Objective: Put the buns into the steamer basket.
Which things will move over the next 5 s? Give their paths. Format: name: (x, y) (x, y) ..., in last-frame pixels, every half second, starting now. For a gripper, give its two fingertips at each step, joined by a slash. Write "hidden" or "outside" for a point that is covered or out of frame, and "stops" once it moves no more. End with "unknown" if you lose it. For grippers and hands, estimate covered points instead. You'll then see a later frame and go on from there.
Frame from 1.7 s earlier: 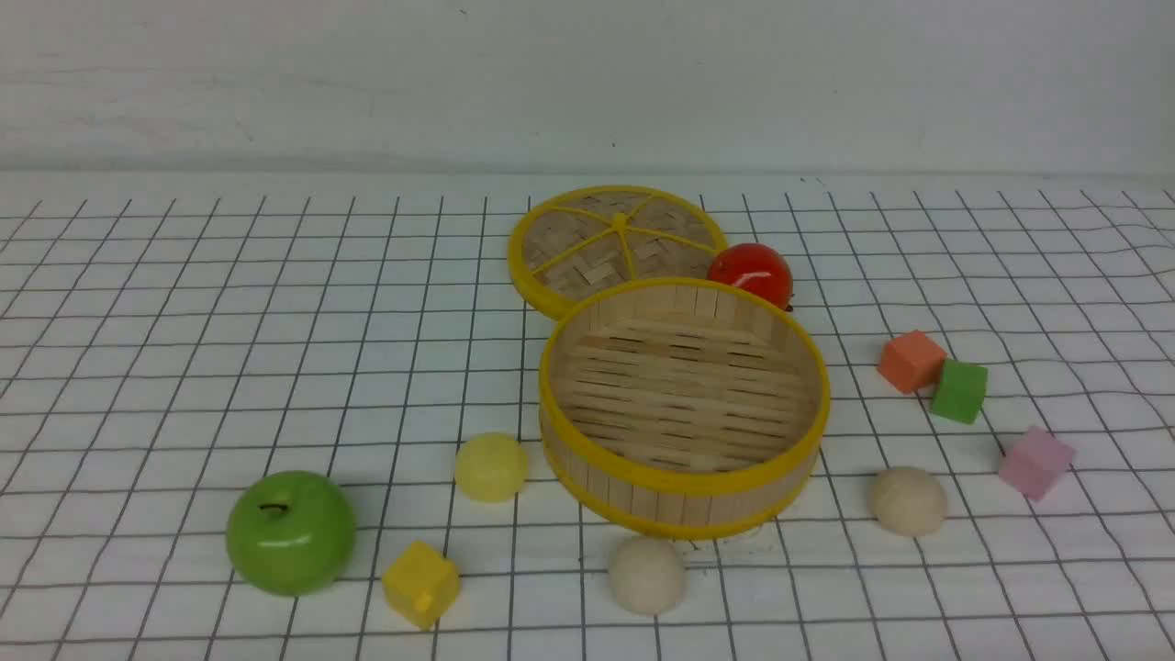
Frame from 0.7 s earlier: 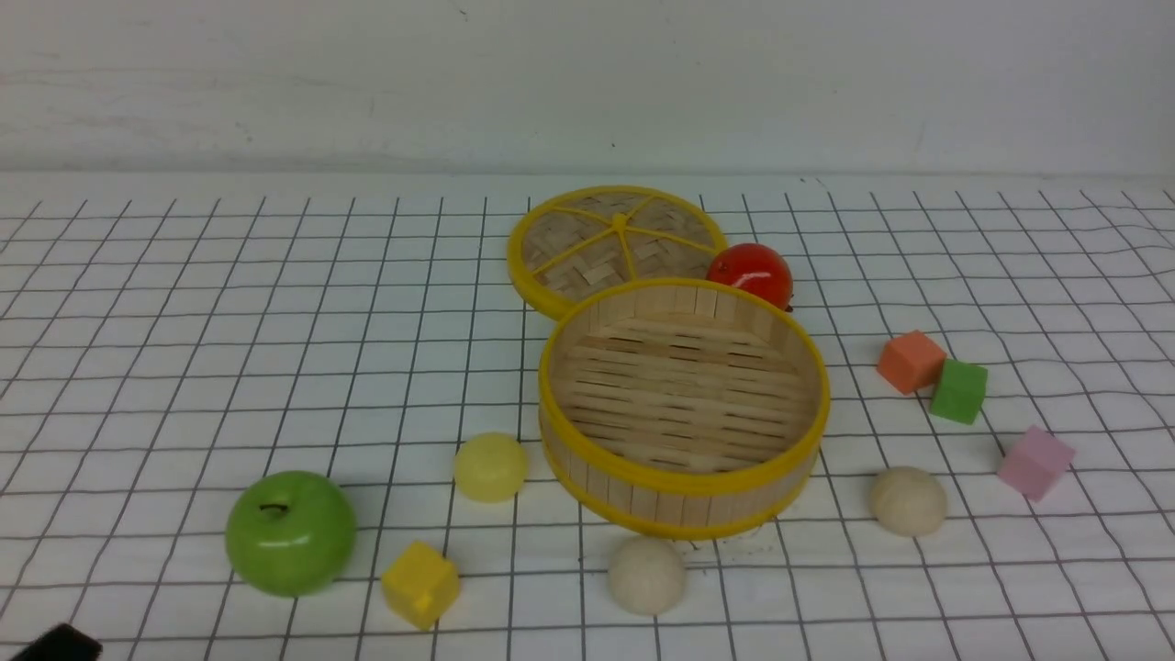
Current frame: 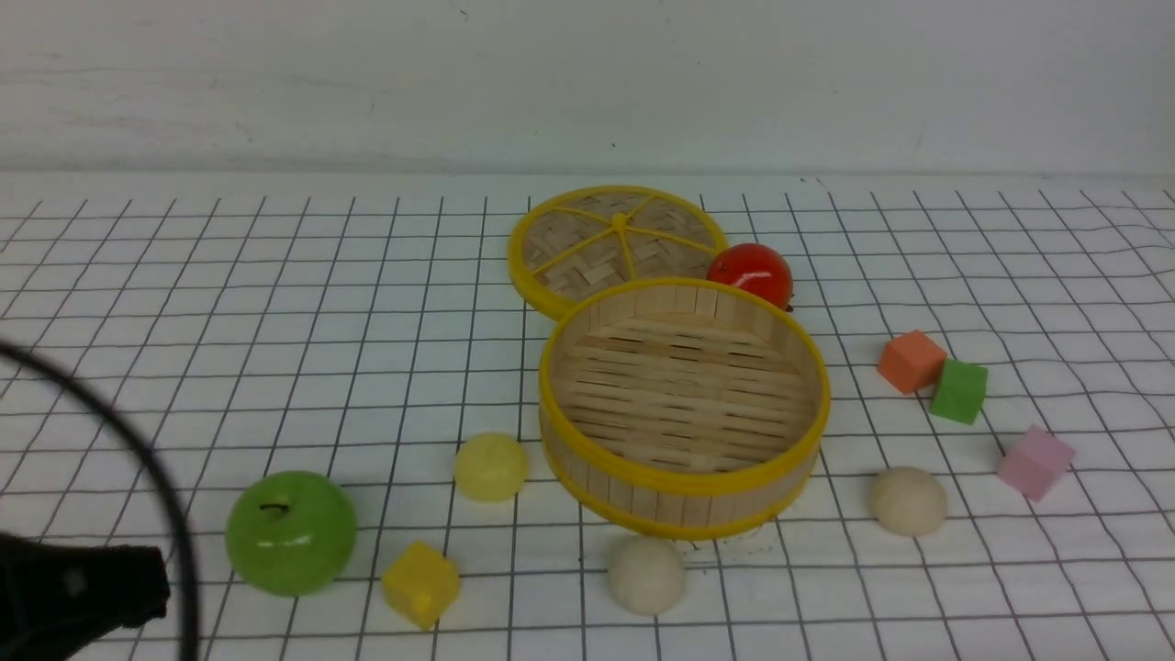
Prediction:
yellow bun: (490, 466) (490, 466) (490, 466) (490, 466) (490, 466) (490, 468) (489, 471) (519, 415) (584, 354) (611, 390) (611, 387)
robot's left gripper: (141, 578)/(141, 578) (398, 505)/(398, 505) (481, 446)/(496, 450) (484, 452)/(520, 464) (485, 444)/(516, 455) (486, 426)/(517, 437) (487, 442)/(516, 453) (489, 430)/(489, 430) (619, 321)/(619, 321) (585, 352)/(637, 370) (670, 523)/(670, 523)

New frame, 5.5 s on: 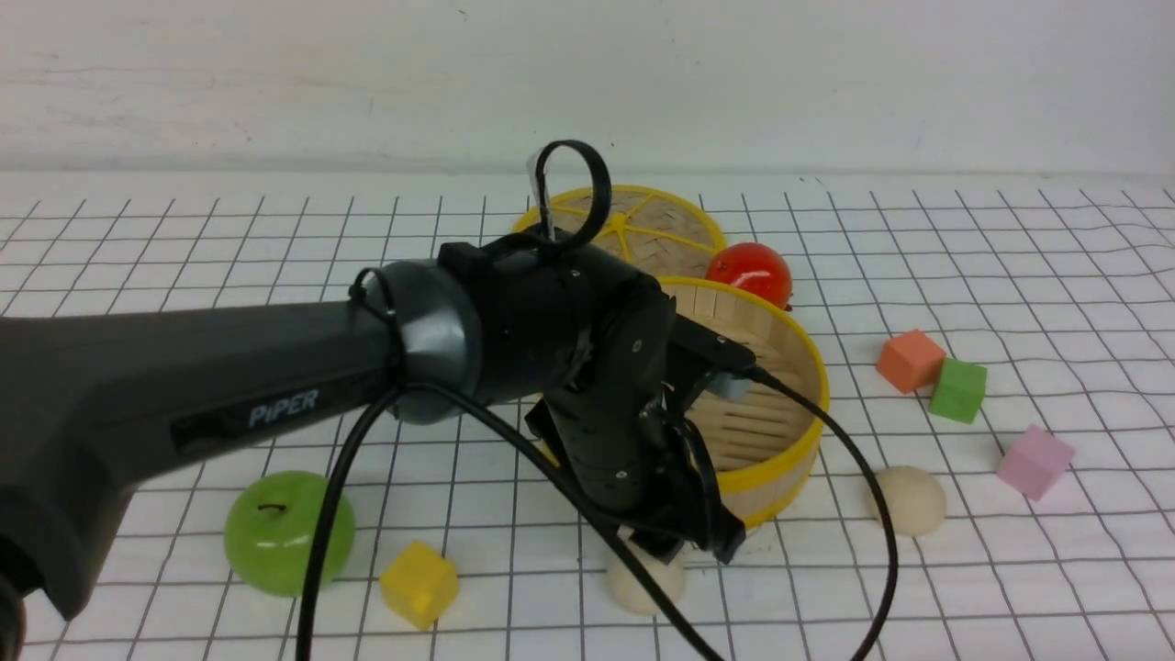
white bun: (646, 575) (648, 579) (650, 584) (680, 477) (681, 422) stops
robot's left gripper: (627, 517)/(674, 550) (637, 545)/(672, 570) (660, 566)/(661, 567) (707, 460)/(709, 461) (675, 405)/(693, 411) (664, 305)/(704, 317) (548, 410)/(548, 410) (338, 618)/(339, 618) (342, 638)/(342, 638) stops
robot's right gripper: outside outside outside outside outside outside outside (1161, 538)/(1166, 538) (955, 484)/(963, 485) (901, 458)/(948, 462) (893, 453)/(942, 453)

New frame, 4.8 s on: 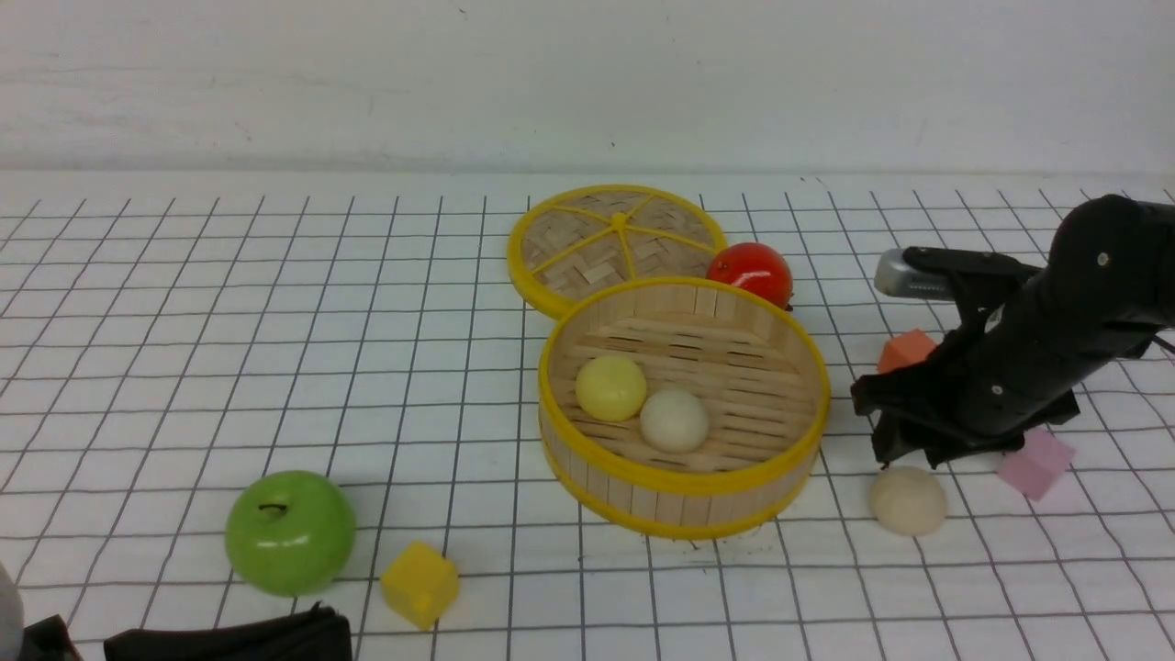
white bun: (907, 501) (907, 501) (907, 501) (846, 453) (785, 406) (737, 366) stops
robot's right gripper: (875, 448)/(922, 450) (892, 453)/(941, 454) (891, 471)/(926, 471) (917, 421)/(921, 421) (749, 323)/(754, 324) (719, 338)/(760, 339) (911, 338)/(955, 332) outside outside outside outside

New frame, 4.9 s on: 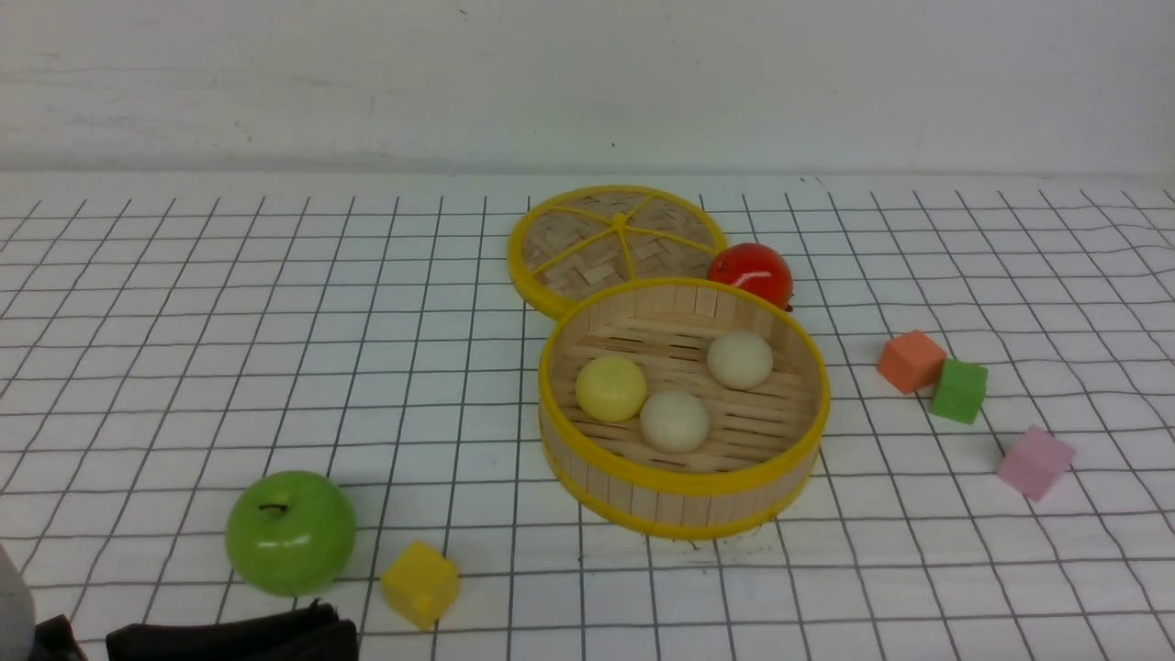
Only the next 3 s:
robot's left gripper: (336, 631)/(349, 643) (309, 569)/(322, 580) (21, 605)/(21, 605) outside stops

